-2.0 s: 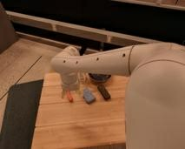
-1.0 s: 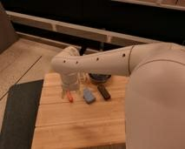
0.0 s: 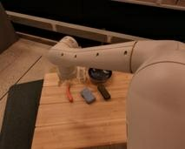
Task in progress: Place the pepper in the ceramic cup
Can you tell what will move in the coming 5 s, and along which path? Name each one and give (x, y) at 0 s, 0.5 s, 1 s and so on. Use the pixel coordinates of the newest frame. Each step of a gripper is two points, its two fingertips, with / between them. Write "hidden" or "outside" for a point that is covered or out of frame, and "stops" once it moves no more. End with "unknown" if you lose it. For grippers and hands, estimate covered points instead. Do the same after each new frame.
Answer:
red chili pepper: (69, 93) (69, 93) (69, 93) (69, 93) (69, 93) (69, 93) (69, 93) (69, 93) (69, 93) (67, 91) (65, 89)
robot's right gripper: (60, 86)/(77, 83) (59, 79)/(76, 75) (56, 83)/(72, 76) (55, 89)/(70, 82) (54, 86)/(70, 84) (54, 87)/(70, 84) (55, 89)/(69, 84) (57, 92)/(71, 89) (61, 94)/(73, 91) (66, 93)/(68, 92) (63, 87)/(64, 87)

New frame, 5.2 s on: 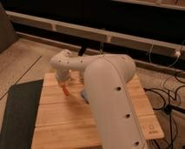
red chili pepper: (64, 88) (59, 83) (58, 82) (58, 75) (59, 66) (60, 57) (60, 59) (61, 60) (61, 62) (61, 64) (62, 65)
robot's right gripper: (60, 86)/(62, 86) (55, 81)/(57, 80) (55, 81)/(57, 80) (60, 62)/(61, 62) (57, 55)/(58, 55) (56, 54)/(57, 54) (57, 54)/(58, 53) (59, 59)/(60, 59) (59, 61)/(60, 61) (59, 63)/(60, 62) (59, 65)/(60, 64)

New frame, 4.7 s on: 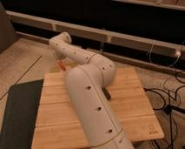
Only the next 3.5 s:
red chili pepper: (61, 64) (62, 66) (62, 66) (63, 66) (63, 67) (64, 69) stops
robot's right gripper: (59, 63)/(60, 63) (59, 65)/(60, 64) (60, 64)/(60, 63) (61, 64)/(62, 63) (59, 65)/(60, 65) (61, 68)/(62, 68) (57, 71)/(67, 68) (55, 71)/(68, 67)

